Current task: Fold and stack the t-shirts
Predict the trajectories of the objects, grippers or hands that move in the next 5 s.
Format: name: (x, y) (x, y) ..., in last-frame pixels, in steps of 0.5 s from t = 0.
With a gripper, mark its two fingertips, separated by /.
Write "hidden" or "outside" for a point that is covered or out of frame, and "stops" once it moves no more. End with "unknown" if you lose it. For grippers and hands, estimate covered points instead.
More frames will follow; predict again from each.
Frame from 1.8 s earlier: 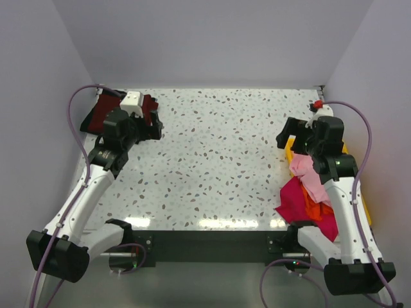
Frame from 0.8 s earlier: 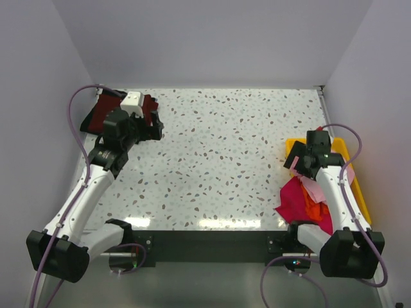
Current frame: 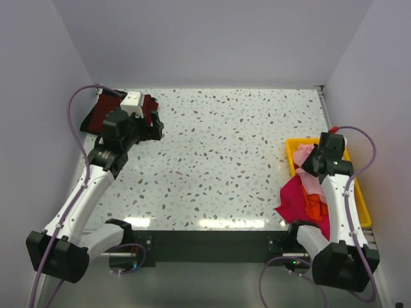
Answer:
pink t-shirt: (316, 172) (314, 155) (292, 134) (247, 127) (216, 142) (218, 156) stops
robot's left gripper: (139, 121)/(162, 124) (139, 121)/(162, 123) (138, 120)/(161, 123) (137, 120)/(160, 122) (134, 120)/(158, 121) (149, 128)/(172, 131) (157, 140)/(179, 143) (159, 174)/(179, 173) (164, 180)/(183, 178) (174, 187)/(187, 186) (182, 187)/(182, 187)
robot's right gripper: (306, 167)/(306, 167) (328, 127)/(328, 128) (315, 84)/(316, 84) (237, 86)/(237, 86) (231, 95)/(233, 95) (251, 150)/(271, 152) (242, 155)/(260, 155) (235, 146)/(251, 146) (235, 151)/(242, 150) (238, 153)/(239, 153) (241, 150)/(241, 150)

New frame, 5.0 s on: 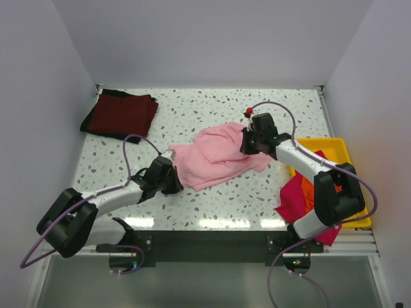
pink t-shirt: (218, 155) (222, 155) (215, 160) (209, 165) (208, 165) (208, 165) (208, 165) (208, 165) (209, 164) (208, 146) (224, 120)
robot's left gripper: (182, 187)/(182, 187) (157, 146)/(157, 146) (138, 132)/(138, 132) (131, 148)/(131, 148) (130, 152)/(130, 152) (131, 151)/(131, 151) (131, 152)/(131, 152) (132, 152)/(132, 152) (134, 151)/(134, 151) (135, 112)/(135, 112) (131, 74)/(131, 74)
robot's right gripper: (241, 150)/(241, 150) (263, 125)/(263, 125) (283, 115)/(283, 115) (256, 182)/(269, 184) (254, 178)/(264, 180) (255, 179)/(261, 180) (257, 180)/(262, 181) (257, 180)/(260, 180) (261, 176)/(261, 176) (275, 116)/(275, 116) (312, 76)/(312, 76)

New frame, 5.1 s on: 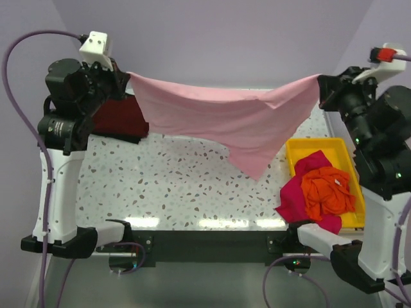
pink t-shirt: (229, 117) (247, 131) (226, 146) (233, 113) (241, 120) (243, 153) (207, 153) (205, 151) (205, 151) (205, 151) (213, 150)
robot's left gripper: (129, 74)/(129, 74) (105, 70)/(105, 70) (140, 77)/(140, 77) (127, 75)/(127, 75) (114, 79)/(114, 79) (148, 91)/(148, 91) (151, 87)/(169, 85) (139, 102)/(160, 100) (136, 141)/(156, 138) (133, 151)/(154, 148) (132, 156)/(153, 152)
robot's right gripper: (321, 74)/(321, 74) (387, 77)/(387, 77) (316, 66)/(316, 66) (333, 67)/(333, 67) (377, 67)/(377, 67) (314, 53)/(314, 53) (245, 85)/(262, 88) (258, 93)/(279, 96) (238, 139)/(255, 139) (233, 149)/(249, 151) (248, 143)/(265, 147)

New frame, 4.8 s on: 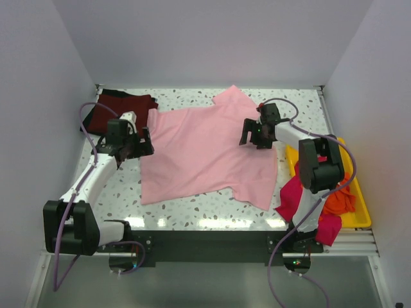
pink t-shirt: (210, 150) (219, 149) (220, 149) (220, 149) (220, 149) (220, 149) (219, 148) stops
robot's left gripper: (132, 153)/(153, 149) (132, 170)/(152, 164) (143, 186)/(161, 180) (149, 197)/(160, 194) (149, 204)/(159, 201) (156, 202)/(156, 202) (150, 181)/(150, 181) (146, 177)/(146, 177) (145, 176)/(145, 176) (149, 173)/(149, 173) (152, 172)/(152, 172)
robot's right gripper: (241, 144)/(257, 148) (252, 142)/(268, 147) (249, 141)/(265, 146) (248, 137)/(263, 142) (248, 136)/(264, 142) (250, 133)/(266, 139) (248, 165)/(265, 168) (242, 174)/(259, 177) (241, 175)/(259, 177) (259, 197)/(274, 202) (259, 207)/(272, 212)

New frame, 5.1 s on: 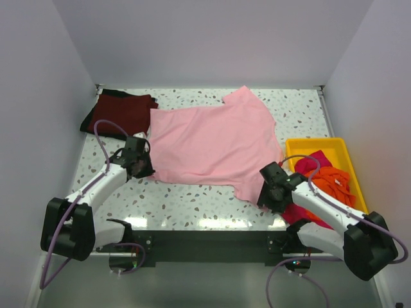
pink t-shirt: (217, 146) (217, 146) (217, 145) (216, 143) (215, 139) stops
robot's left gripper: (152, 172)/(152, 172) (152, 172)/(152, 172) (151, 170)/(151, 170) (156, 168)/(156, 168) (155, 156)/(155, 156) (150, 153)/(150, 153) (148, 156)/(148, 156) (139, 146)/(148, 141) (134, 140)/(150, 134) (151, 157)/(167, 151) (153, 162)/(169, 156)
robot's right gripper: (260, 207)/(271, 211) (266, 207)/(266, 207) (267, 204)/(267, 204) (264, 181)/(264, 181) (262, 149)/(262, 149) (261, 136)/(261, 136) (261, 128)/(261, 128) (255, 122)/(263, 123) (253, 127)/(268, 130) (248, 151)/(261, 153) (251, 158)/(263, 161)

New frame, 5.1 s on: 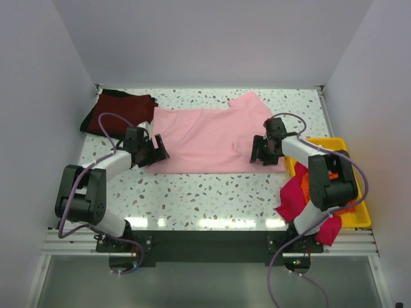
pink t-shirt: (218, 139) (217, 155) (217, 155) (217, 155) (215, 159) (211, 171) stops
robot's left gripper: (152, 162)/(169, 157) (147, 175)/(164, 168) (150, 155)/(167, 148) (158, 154)/(174, 149) (154, 162)/(171, 157) (146, 177)/(164, 170) (139, 140)/(158, 133) (134, 139)/(153, 131) (135, 142)/(154, 135) (136, 147)/(154, 141) (141, 146)/(157, 140)
robot's right gripper: (251, 162)/(263, 165) (252, 180)/(266, 183) (251, 158)/(266, 162) (249, 164)/(263, 167) (247, 172)/(262, 174) (246, 187)/(261, 190) (248, 127)/(263, 130) (249, 117)/(261, 119) (250, 120)/(261, 121) (253, 121)/(254, 121) (253, 126)/(253, 126)

